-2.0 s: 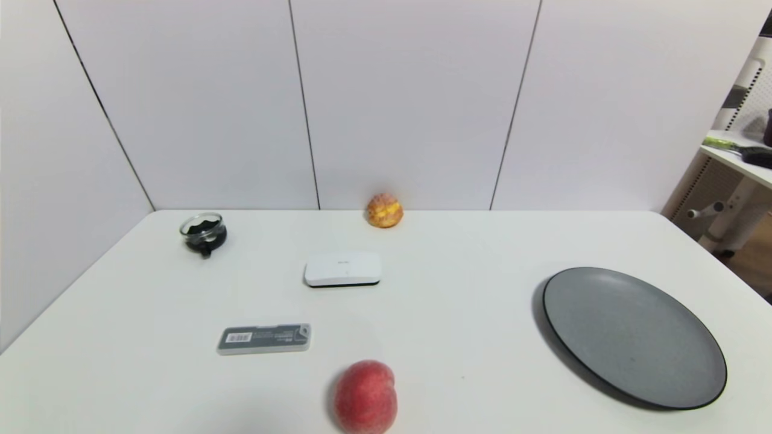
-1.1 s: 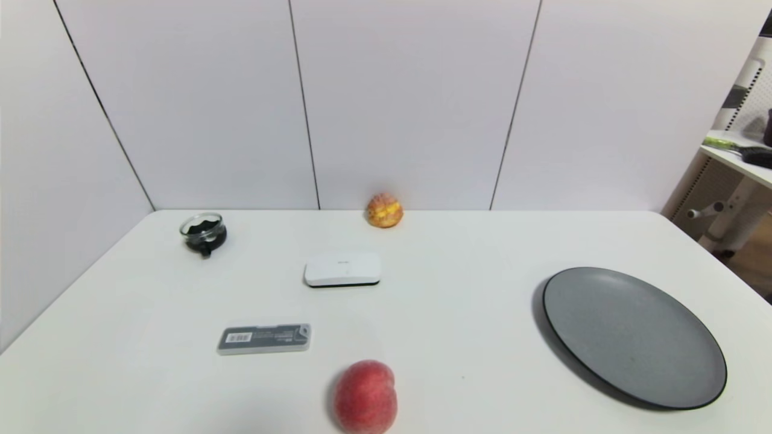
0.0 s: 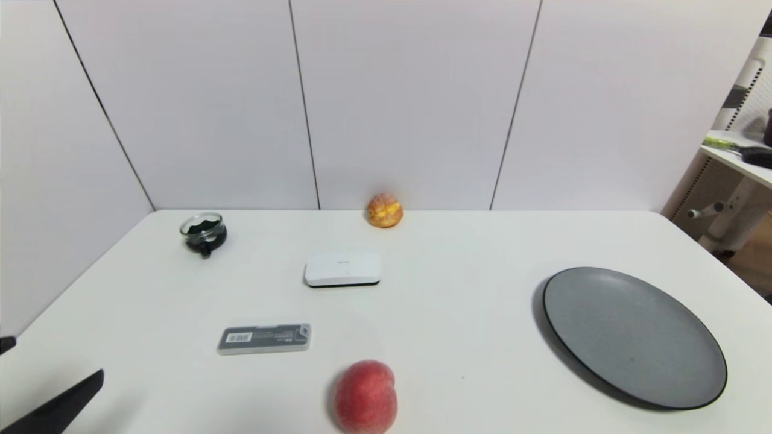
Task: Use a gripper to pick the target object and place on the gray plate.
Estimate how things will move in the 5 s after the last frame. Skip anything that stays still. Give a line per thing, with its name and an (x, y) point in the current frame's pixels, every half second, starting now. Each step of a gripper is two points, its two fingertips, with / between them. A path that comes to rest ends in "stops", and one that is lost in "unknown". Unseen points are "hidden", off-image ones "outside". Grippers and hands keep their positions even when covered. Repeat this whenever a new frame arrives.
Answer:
robot's left gripper: outside/(82, 378) (171, 224)/(234, 253) (300, 224)/(349, 249) (356, 218)/(400, 238) (373, 209)/(414, 226) (364, 201)/(405, 216) (369, 197)/(409, 212) (367, 200)/(405, 215) (365, 197)/(403, 210) (366, 200)/(403, 212) (377, 204)/(393, 209)

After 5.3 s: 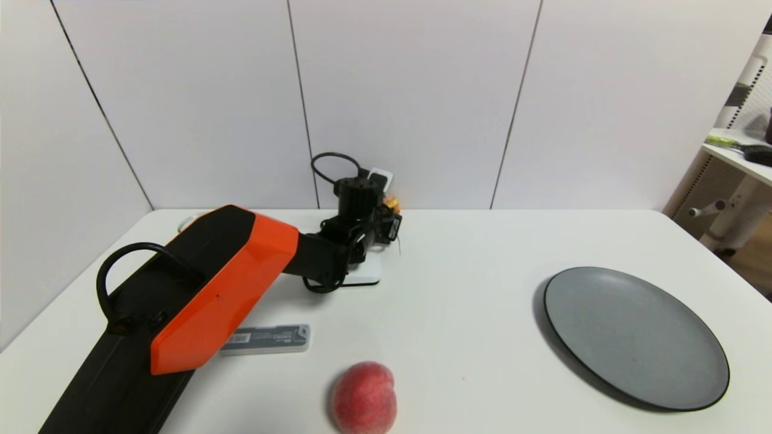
cream puff with yellow filling: (384, 210) (389, 206) (434, 207) (515, 214) (596, 263) (622, 296) (627, 308) (614, 321) (601, 330) stops
robot's left gripper: (379, 204)/(392, 208) (385, 201)/(398, 206) (418, 200)/(433, 207) (500, 204)/(518, 213) (590, 256)/(613, 272) (610, 286)/(633, 304) (600, 282)/(648, 321) (594, 279)/(656, 328) (556, 262)/(618, 312) (433, 222)/(481, 256) (317, 216)/(367, 248)

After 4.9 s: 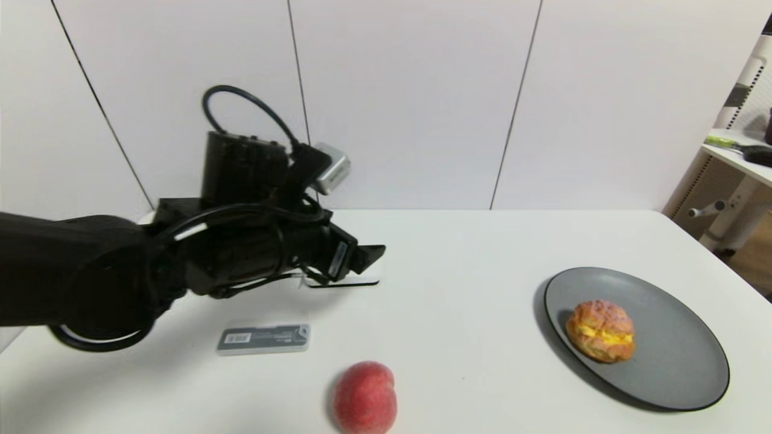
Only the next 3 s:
robot's left gripper: (333, 214)/(382, 246) (191, 230)/(254, 265) outside/(70, 337) outside outside outside outside

